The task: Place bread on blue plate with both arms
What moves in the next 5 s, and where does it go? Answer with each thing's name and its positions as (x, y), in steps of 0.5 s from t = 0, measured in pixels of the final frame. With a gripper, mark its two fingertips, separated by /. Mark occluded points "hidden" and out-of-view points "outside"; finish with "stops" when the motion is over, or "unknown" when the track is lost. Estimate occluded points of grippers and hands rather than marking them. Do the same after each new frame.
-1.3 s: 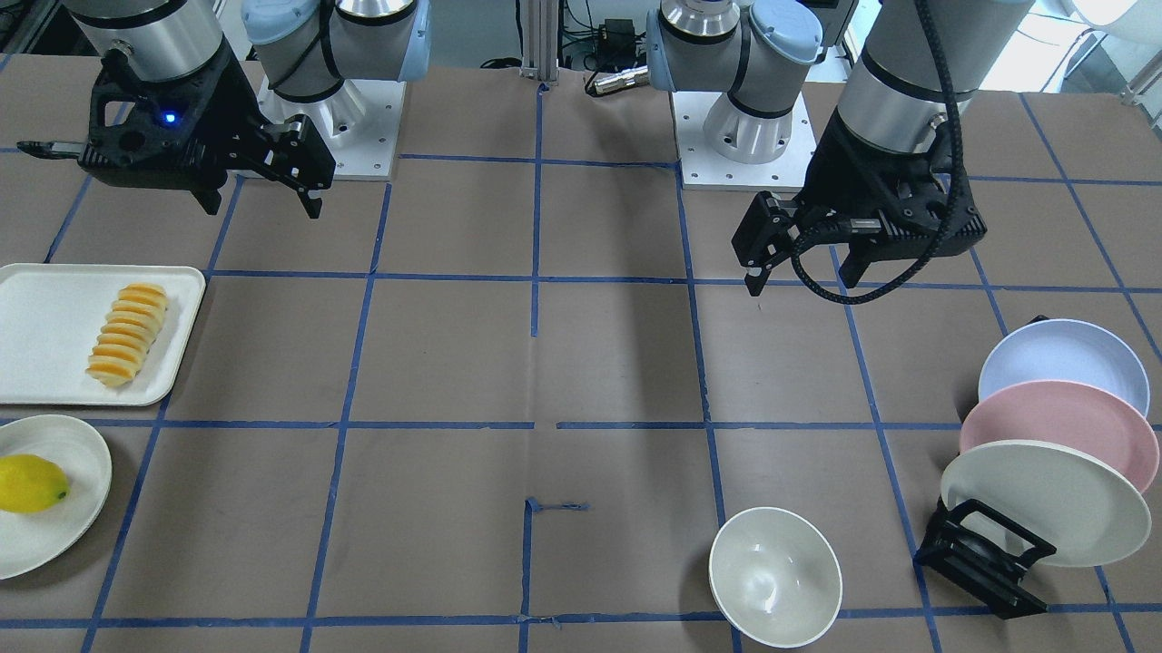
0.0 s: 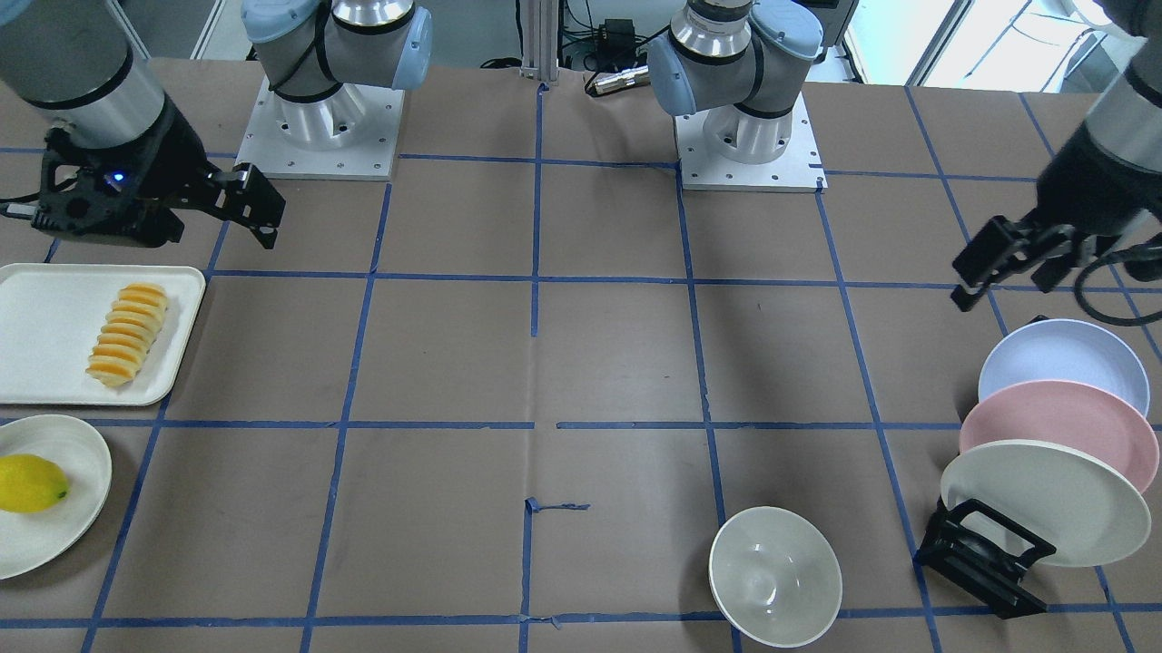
ridged golden bread loaf: (127, 334) (127, 334) (127, 334) (127, 334) (127, 334) (127, 334) (115, 319) (103, 305) (86, 303) (70, 302) (106, 312)
light blue plate: (1064, 375) (1064, 375) (1064, 375) (1064, 375) (1064, 375) (1064, 375) (1064, 375) (1064, 375) (1071, 359) (1079, 343) (1010, 304)
robot's left gripper: (1033, 288)/(959, 305) outside/(1114, 306) outside/(1156, 341) (1141, 319)/(1114, 364) (1138, 341)/(1120, 374) (1128, 348)/(1123, 356) (1118, 343)/(1118, 343) (1125, 339)/(1111, 361) (1117, 343)/(1112, 351) (1131, 326)/(1131, 326) (1088, 229)/(1088, 229)
robot's right gripper: (269, 243)/(183, 236) (161, 292)/(80, 283) (135, 320)/(61, 307) (122, 352)/(56, 336) (140, 357)/(78, 341) (154, 348)/(97, 334) (137, 337)/(119, 332) (104, 312)/(96, 310) (79, 309)/(70, 308) (59, 308)/(51, 307) (73, 310)/(64, 310)

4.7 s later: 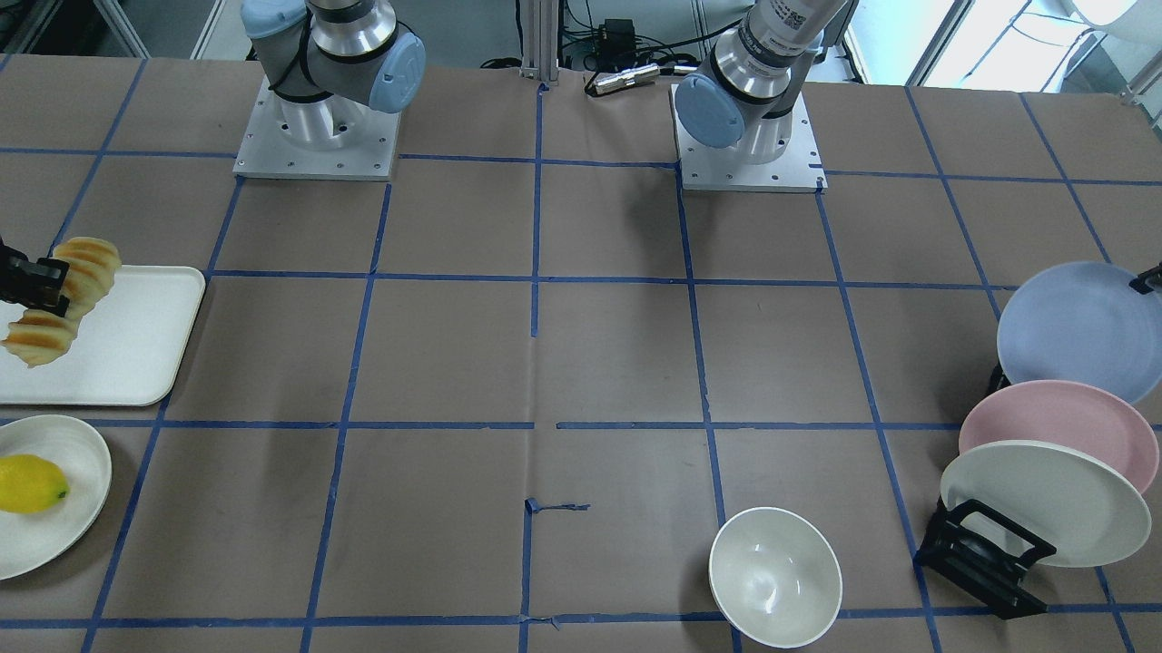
ridged golden bread loaf: (62, 301) (145, 322) (228, 343) (310, 364) (391, 386) (459, 402) (515, 414) (555, 422) stops
light blue plate: (1082, 336) (946, 276) (819, 258) (708, 326) (597, 394) (547, 425) stops
robot's left gripper: (1133, 287)/(1133, 287) (1018, 203)/(1018, 203) (874, 248)/(874, 248) (740, 368)/(740, 368) (640, 423)/(640, 423) (625, 426)/(617, 424) (745, 437)/(681, 428) (840, 338)/(757, 332) (867, 226)/(777, 220) (863, 207)/(774, 204) (864, 202)/(775, 199)
robot's right gripper: (62, 308)/(54, 307) (117, 326)/(108, 326) (234, 348)/(226, 348) (283, 361)/(274, 361) (371, 388)/(362, 389) (465, 406)/(457, 407) (530, 414)/(523, 414) (559, 422)/(551, 423) (578, 417)/(535, 423) (560, 393)/(488, 400) (413, 354)/(329, 347)

